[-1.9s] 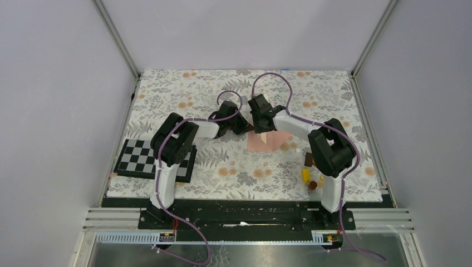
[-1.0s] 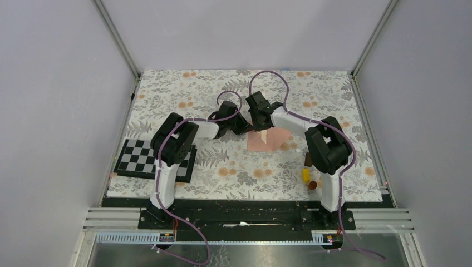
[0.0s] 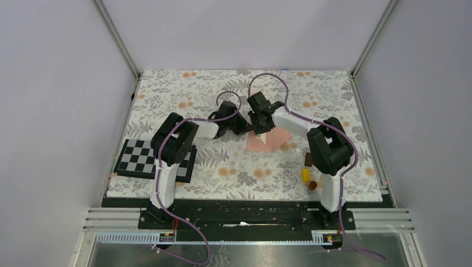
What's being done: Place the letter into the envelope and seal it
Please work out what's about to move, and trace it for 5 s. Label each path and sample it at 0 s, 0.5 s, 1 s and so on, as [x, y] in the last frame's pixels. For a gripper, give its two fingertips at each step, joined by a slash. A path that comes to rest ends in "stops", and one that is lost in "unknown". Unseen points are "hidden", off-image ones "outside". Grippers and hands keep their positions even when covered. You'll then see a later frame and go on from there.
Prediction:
robot's right gripper: [257, 134]/[260, 133] [258, 136]/[261, 135] [259, 138]/[263, 137] [259, 137]/[263, 136] [258, 132]/[261, 131] [260, 124]/[263, 124] [260, 124]/[263, 123] [257, 127]/[261, 126] [256, 132]/[260, 131] [257, 135]/[261, 134] [260, 139]/[264, 138]

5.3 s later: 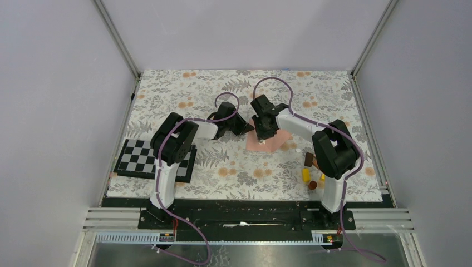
green and white glue stick: [261, 139] [263, 123] [273, 112] [273, 116] [267, 124] [264, 125] [265, 124] [266, 124] [267, 125] [267, 125] hidden
robot's left gripper: [253, 128]/[253, 128] [251, 126]/[251, 126] [245, 104]/[254, 101] [249, 111]/[260, 125] [264, 117]/[270, 134] [267, 121]/[270, 128] [269, 123]/[271, 127] stops
robot's right gripper: [260, 139]/[264, 138] [263, 122]/[266, 122] [273, 110]/[277, 111] [276, 113]/[280, 113] [265, 121]/[269, 121] [264, 122]/[268, 122] [265, 120]/[272, 120] [267, 118]/[273, 118] [268, 119]/[273, 119] stops

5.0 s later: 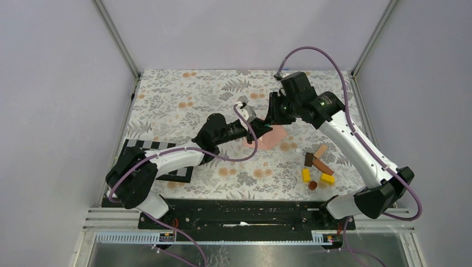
green and white glue stick: hidden hidden hidden hidden hidden [245, 138] [247, 139] [247, 139] [249, 134] [250, 130] [251, 128]
robot's left gripper: [271, 124]/[272, 127] [250, 126]/[252, 127] [246, 123]/[249, 123] [244, 131]/[247, 131] [246, 132]/[249, 133] [247, 133]/[250, 133] [250, 135]/[253, 135] [250, 135]/[253, 135] [251, 135]/[253, 135] [251, 130]/[253, 130] [254, 126]/[256, 126]
robot's right gripper: [266, 121]/[272, 121] [289, 126]/[293, 128] [294, 131]/[294, 131] [292, 137]/[292, 137] [285, 136]/[285, 136] [280, 136]/[280, 136] [270, 134]/[270, 134] [266, 134]/[266, 134] [260, 131]/[260, 131] stops

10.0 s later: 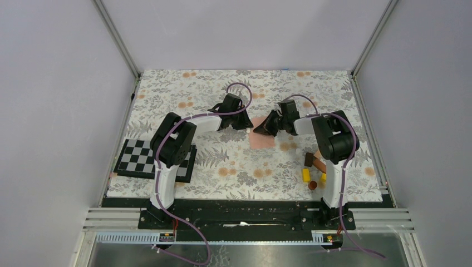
green and white glue stick: [249, 130] [249, 130] [249, 130] [249, 129] [248, 125] [253, 119] [261, 112] [263, 111] [263, 111] [260, 113] [258, 114]
robot's left gripper: [249, 126]/[251, 126] [249, 126]/[251, 126] [249, 126]/[251, 126] [249, 126]/[251, 126] [249, 125]/[251, 124] [258, 106]/[260, 107] [266, 114]/[268, 116] [265, 110]/[267, 112] [266, 110]/[268, 113] [261, 117]/[262, 119] [260, 116]/[262, 118]
robot's right gripper: [255, 131]/[255, 131] [261, 127]/[261, 127] [259, 128]/[259, 128] [260, 137]/[260, 137] [265, 136]/[266, 136] [269, 90]/[277, 94] [262, 98]/[271, 99] [263, 103]/[271, 104] [263, 103]/[268, 103] [254, 107]/[257, 107] [251, 107]/[263, 104]

